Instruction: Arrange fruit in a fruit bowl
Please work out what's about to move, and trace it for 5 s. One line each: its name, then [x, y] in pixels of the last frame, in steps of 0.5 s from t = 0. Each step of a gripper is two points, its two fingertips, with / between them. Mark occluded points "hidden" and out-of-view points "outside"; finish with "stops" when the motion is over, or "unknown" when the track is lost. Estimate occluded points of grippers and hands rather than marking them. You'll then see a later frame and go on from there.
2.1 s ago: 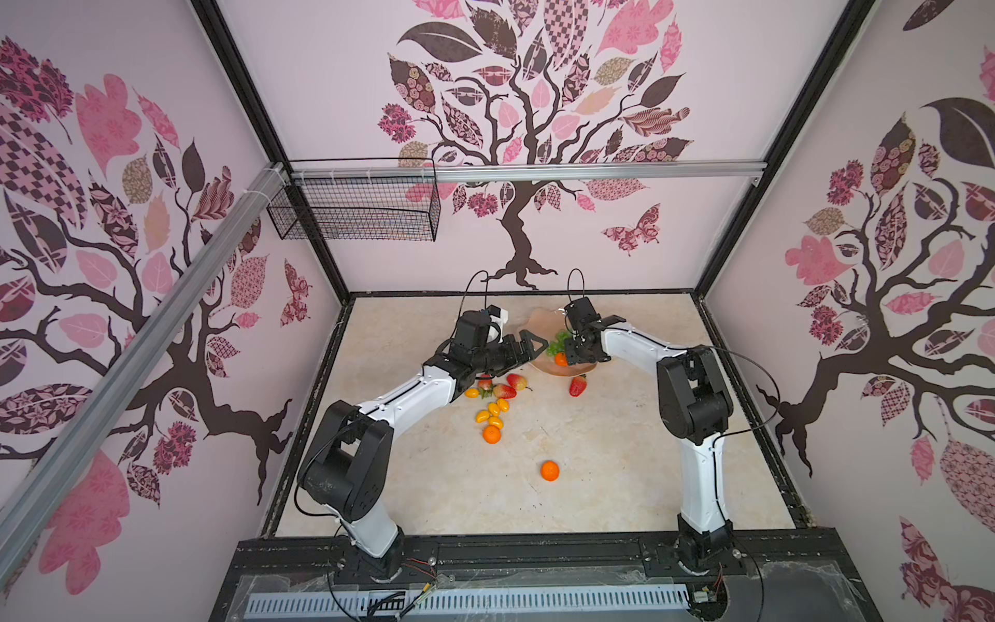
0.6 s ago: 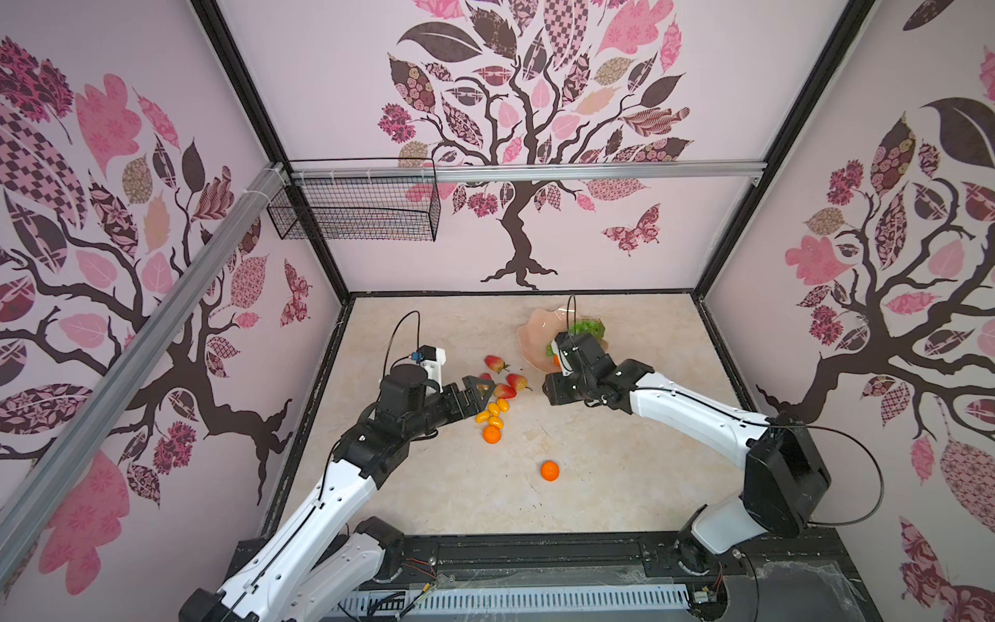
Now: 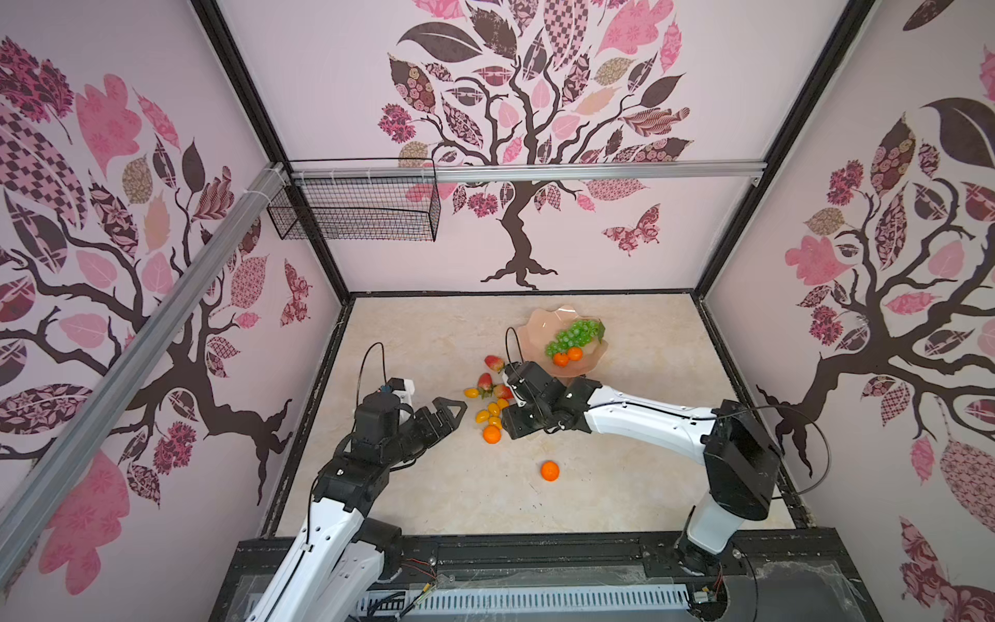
robot's left gripper: [440, 427]/[466, 406] [426, 430]/[444, 402] [429, 428]/[446, 401] [429, 425]/[446, 398] [429, 425]/[446, 398] [426, 421]/[447, 396] [446, 410]/[471, 390] [493, 387]/[521, 373] [519, 369]/[547, 356] stops
robot's right gripper: [503, 425]/[521, 418] [488, 434]/[505, 426] [482, 436]/[500, 428] [484, 440]/[501, 431] [484, 438]/[500, 430] [487, 438]/[501, 429] [509, 407]/[525, 401] [555, 373]/[571, 371] [579, 353]/[594, 352] stops

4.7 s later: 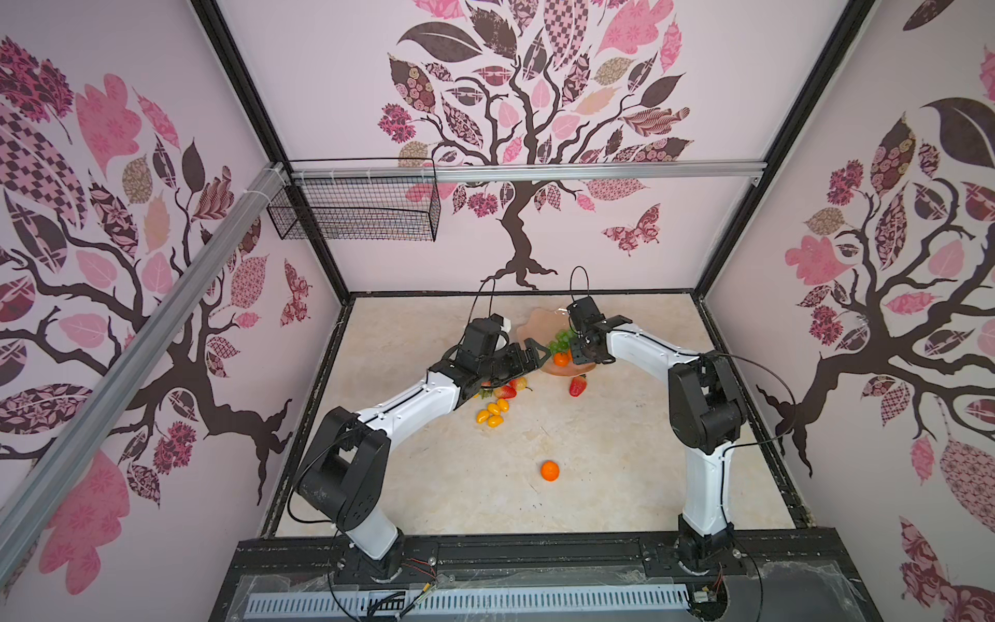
robot's left gripper: [522, 367]/[549, 353] [522, 366]/[549, 352] [522, 367]/[549, 353] [519, 364]/[547, 352] [492, 354]/[522, 342] [470, 373]/[501, 362] [480, 412]/[512, 406] [485, 438]/[517, 434] stops
robot's right gripper: [581, 354]/[596, 352] [583, 351]/[599, 348] [581, 353]/[599, 349] [580, 349]/[600, 345] [556, 347]/[577, 344] [532, 370]/[551, 365] [544, 427]/[564, 421] [547, 455]/[567, 449] [542, 472]/[562, 464] stops

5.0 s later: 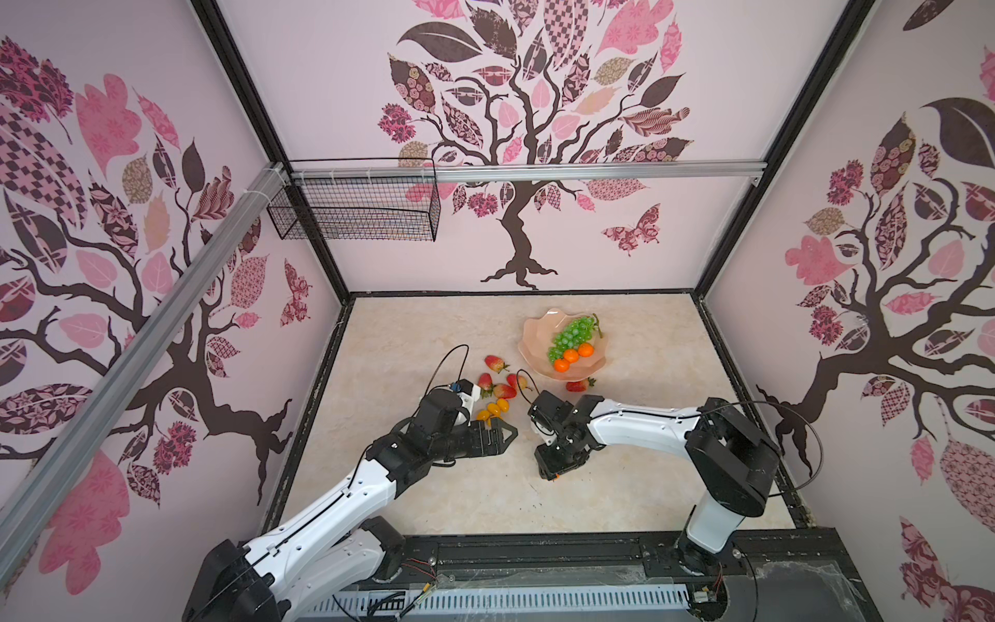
orange: [549, 470] hidden hidden hidden hidden hidden hidden hidden hidden [581, 361] [581, 361]
robot's left gripper: [485, 438]/[517, 434] [484, 436]/[516, 433] [491, 408]/[525, 407] [506, 382]/[540, 379] [508, 368]/[540, 362] [511, 366]/[543, 360] [514, 365]/[545, 359] [515, 366]/[546, 360] [528, 375]/[562, 377] [550, 378]/[585, 388] [555, 379]/[591, 392]
robot's right gripper: [542, 477]/[559, 470] [541, 470]/[557, 463] [564, 409]/[581, 409] [574, 361]/[590, 361] [578, 359]/[595, 358] [577, 359]/[593, 357] [575, 361]/[593, 358] [574, 362]/[593, 359] [583, 353]/[603, 355] [609, 381]/[622, 390] [600, 384]/[609, 393]

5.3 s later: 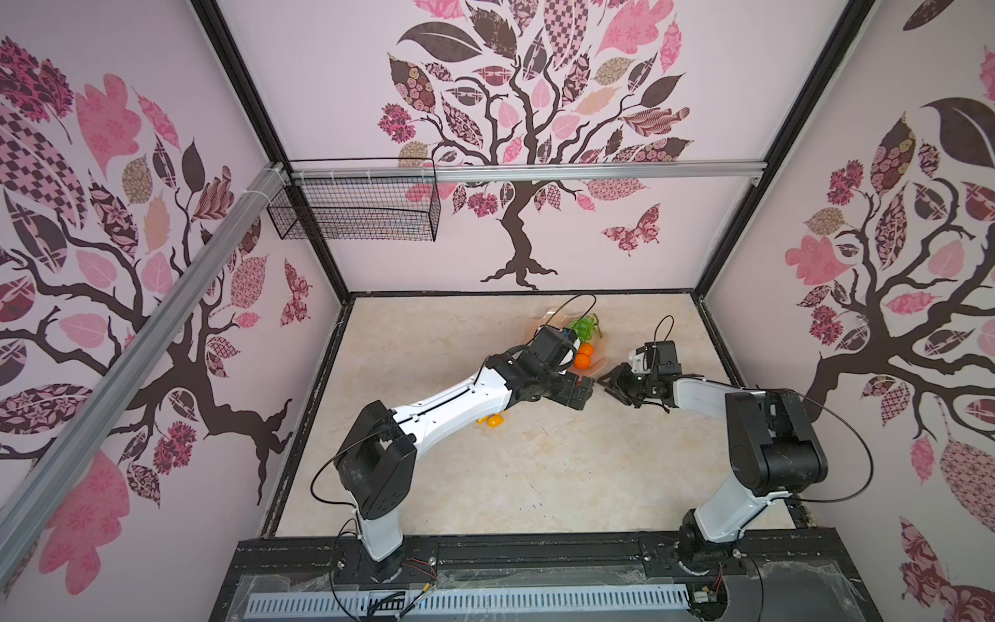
robot's left gripper: [553, 379]/[589, 393] [553, 380]/[589, 393] [553, 383]/[589, 396] [553, 383]/[589, 396] [554, 382]/[590, 395] [554, 382]/[590, 395] [554, 382]/[590, 395] [554, 382]/[590, 395] [552, 380]/[588, 393] [542, 368]/[579, 378] [530, 360]/[566, 363]
robot's right gripper: [598, 381]/[605, 389] [594, 379]/[600, 387] [590, 377]/[596, 385] [588, 374]/[594, 383] [585, 376]/[592, 385] [586, 378]/[592, 384] [587, 379]/[591, 383] [589, 380]/[589, 381] [591, 380]/[591, 380] [603, 373]/[603, 373] [609, 358]/[609, 358]

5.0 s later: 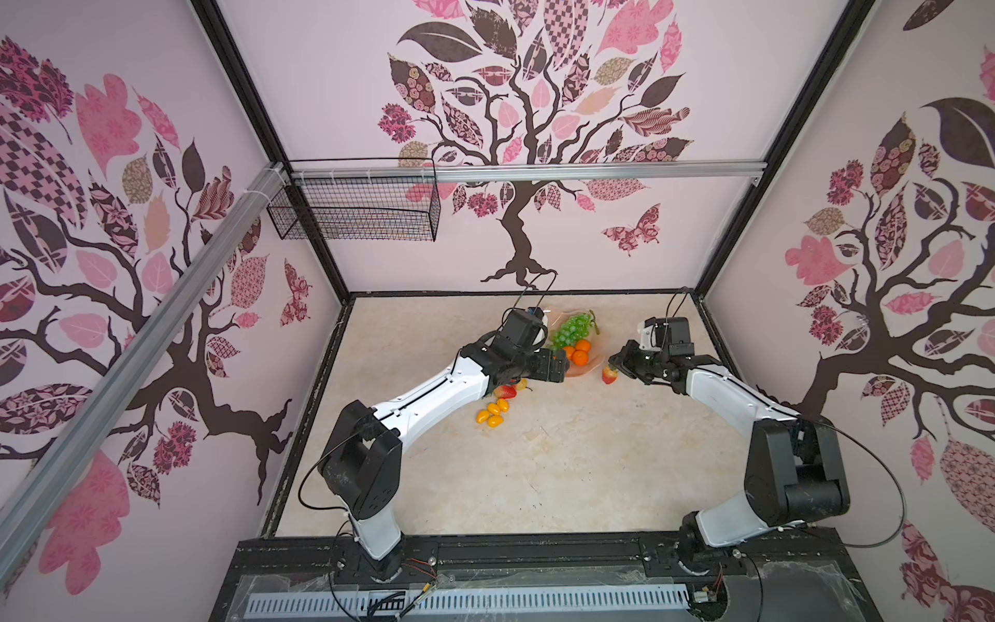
red strawberry: [609, 373] [593, 344] [575, 335] [557, 326] [553, 321] [554, 320] [549, 326] hidden hidden [549, 323] [549, 323]
robot's left gripper: [530, 360]/[567, 365] [515, 353]/[551, 352] [495, 351]/[530, 347] [489, 349]/[524, 344] [484, 350]/[517, 343] [484, 353]/[517, 345] [486, 354]/[518, 346] [483, 354]/[515, 347] [468, 376]/[501, 366] [473, 406]/[505, 396] [466, 407]/[492, 390]
robot's right gripper: [609, 360]/[609, 361] [591, 331]/[591, 331] [564, 336]/[565, 336] [554, 319]/[554, 320] [551, 299]/[552, 299] [555, 304]/[555, 304] [552, 318]/[553, 318] [549, 326]/[550, 326] [532, 349]/[534, 349] [536, 383]/[539, 382] [527, 387]/[533, 384]

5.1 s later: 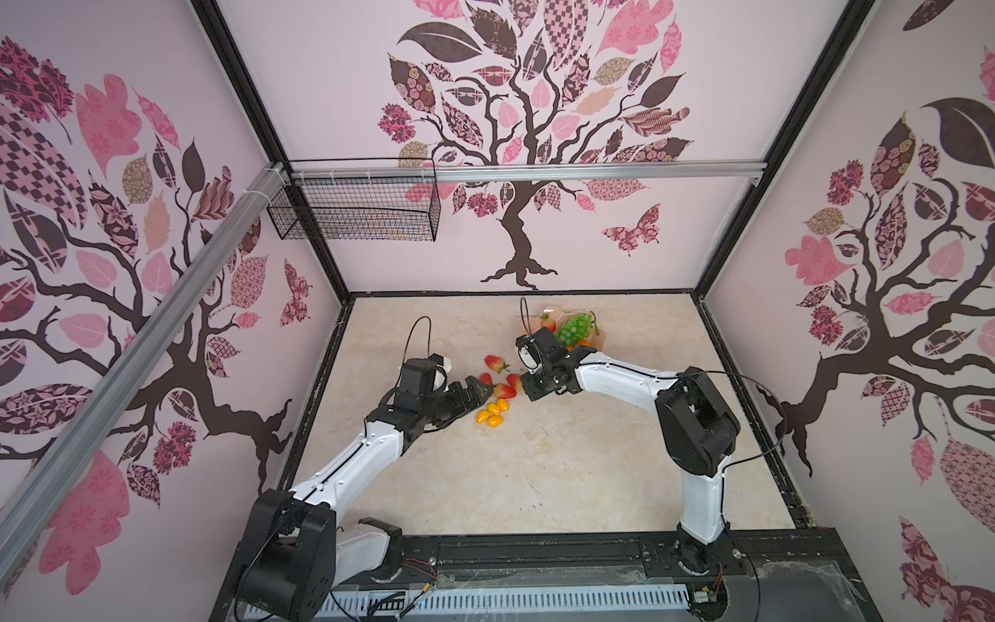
red strawberry: [518, 383] [518, 383] [518, 383] [518, 381] [519, 379] [528, 354] [541, 330] hidden hidden hidden hidden
robot's left gripper: [466, 407]/[492, 390] [467, 407]/[493, 391] [467, 407]/[493, 391] [467, 407]/[493, 392] [466, 407]/[493, 391] [466, 387]/[493, 373] [479, 358]/[506, 344] [485, 357]/[512, 343] [481, 358]/[508, 343] [480, 362]/[507, 346] [472, 355]/[500, 340]
robot's right gripper: [527, 388]/[533, 385] [527, 391]/[533, 388] [525, 391]/[531, 388] [527, 393]/[530, 391] [527, 392]/[527, 392] [530, 371]/[531, 371] [546, 334]/[547, 333] [540, 341]/[541, 341] [542, 350]/[542, 350] stops

